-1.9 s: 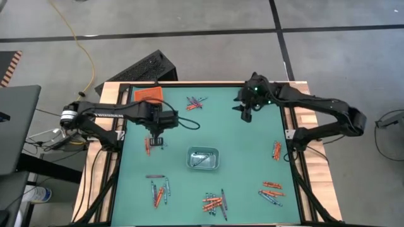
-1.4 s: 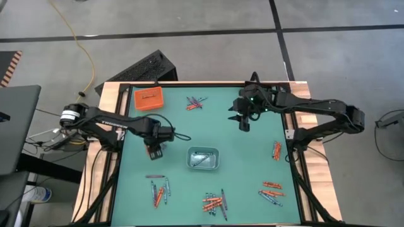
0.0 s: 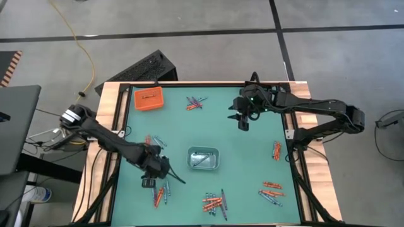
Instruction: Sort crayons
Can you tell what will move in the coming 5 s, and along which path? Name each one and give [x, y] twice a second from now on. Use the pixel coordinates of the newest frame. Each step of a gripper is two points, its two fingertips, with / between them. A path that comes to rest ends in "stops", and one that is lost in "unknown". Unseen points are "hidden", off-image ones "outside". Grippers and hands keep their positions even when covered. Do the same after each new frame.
purple crayon: hidden hidden hidden hidden hidden [200, 128] [209, 129] [211, 128] [211, 124] hidden hidden
robot's left gripper: [158, 168]/[157, 174] [157, 170]/[156, 175] [160, 168]/[160, 169] [167, 158]/[167, 158] [184, 131]/[184, 131] [201, 125]/[201, 125] [211, 128]/[211, 128] [212, 127]/[212, 127] [210, 120]/[210, 124] [195, 113]/[196, 120] [194, 114]/[194, 122]
robot's right gripper: [228, 117]/[228, 110] [227, 117]/[228, 109] [227, 117]/[228, 109] [227, 117]/[228, 110] [221, 126]/[220, 118] [212, 134]/[210, 124] [212, 135]/[210, 125] [208, 134]/[207, 130] [207, 126]/[207, 125] [225, 90]/[225, 90] [244, 80]/[244, 80]

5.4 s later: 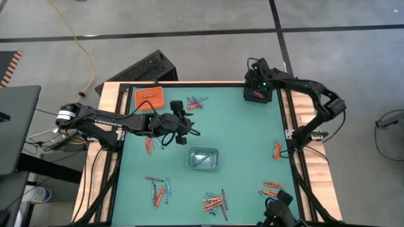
robot's right gripper: [248, 83]/[248, 83] [253, 88]/[253, 88] [250, 89]/[254, 85] [248, 90]/[251, 86] [247, 84]/[250, 79] [237, 87]/[240, 81] [228, 96]/[231, 90] [224, 107]/[226, 100] [224, 113]/[225, 106] [228, 130]/[228, 123] [235, 156]/[233, 148]

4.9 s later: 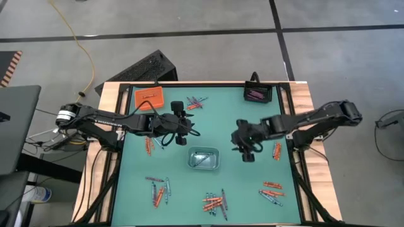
purple crayon: [224, 199] [224, 199] [224, 199] [224, 199] [224, 199] hidden hidden hidden hidden [247, 113] hidden
robot's left gripper: [194, 115]/[195, 123] [195, 118]/[196, 126] [195, 118]/[195, 126] [192, 119]/[193, 127] [189, 138]/[189, 146] [191, 143]/[191, 150] [191, 143]/[191, 150] [191, 143]/[191, 150] [191, 144]/[190, 151] [190, 144]/[189, 151] [187, 146]/[185, 154]
robot's right gripper: [232, 150]/[231, 143] [238, 178]/[236, 170] [233, 196]/[230, 189] [228, 195]/[223, 189] [228, 198]/[223, 194] [229, 201]/[223, 198] [236, 198]/[234, 197] [241, 190]/[241, 190] [244, 146]/[244, 146] [254, 101]/[254, 101] [260, 89]/[260, 89]

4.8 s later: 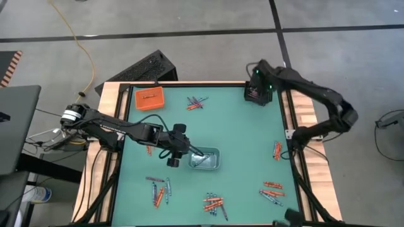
robot's left gripper: [190, 145]/[188, 153] [186, 146]/[184, 154] [171, 139]/[171, 146] [156, 141]/[156, 147] [162, 132]/[161, 139] [162, 137]/[161, 142] [164, 139]/[164, 139] [178, 133]/[178, 133] [195, 155]/[195, 155] [197, 159]/[197, 159] [199, 159]/[198, 160]
robot's right gripper: [259, 89]/[259, 89] [259, 90]/[259, 90] [256, 96]/[257, 96] [255, 97]/[256, 95] [251, 98]/[253, 94] [246, 99]/[248, 94] [243, 101]/[245, 96] [242, 106]/[244, 101] [245, 118]/[246, 113] [247, 137]/[247, 131] [256, 156]/[255, 149]

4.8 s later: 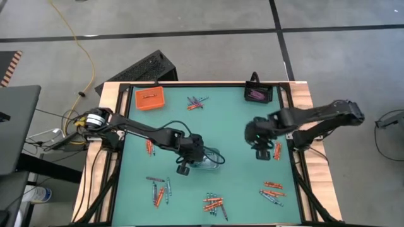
orange crayon: [213, 207] [213, 207] [213, 207] [213, 207] [213, 205] [214, 202] [214, 199] [213, 196] [213, 192] [221, 193] [221, 193]
robot's left gripper: [198, 160]/[198, 160] [200, 157]/[198, 162] [199, 162]/[197, 167] [196, 174]/[193, 179] [189, 185]/[186, 191] [186, 190]/[183, 196] [185, 190]/[183, 196] [186, 190]/[183, 196] [193, 182]/[191, 188] [209, 181]/[207, 186] [221, 188]/[220, 195]
robot's right gripper: [252, 149]/[252, 142] [260, 167]/[260, 160] [251, 196]/[249, 188] [230, 204]/[228, 196] [217, 204]/[215, 197] [215, 203]/[214, 197] [217, 199]/[216, 195] [215, 196]/[215, 195] [215, 191]/[215, 191] [223, 192]/[223, 192] [225, 193]/[225, 193]

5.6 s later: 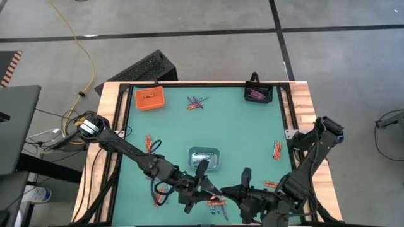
orange crayon: [218, 194] [217, 192] [216, 189] [204, 164] [188, 131] hidden hidden hidden hidden [150, 100] [150, 100]
robot's left gripper: [221, 195]/[220, 199] [221, 196]/[221, 197] [221, 194]/[221, 195] [212, 171]/[212, 172] [184, 116]/[184, 116] [164, 90]/[164, 90] [153, 94]/[153, 95] [152, 94]/[154, 98] [185, 95]/[186, 100] [184, 92]/[184, 96] [187, 93]/[185, 97]
robot's right gripper: [221, 191]/[221, 191] [220, 191]/[220, 191] [221, 189]/[221, 185] [231, 175]/[232, 168] [240, 166]/[242, 160] [239, 168]/[241, 162] stops

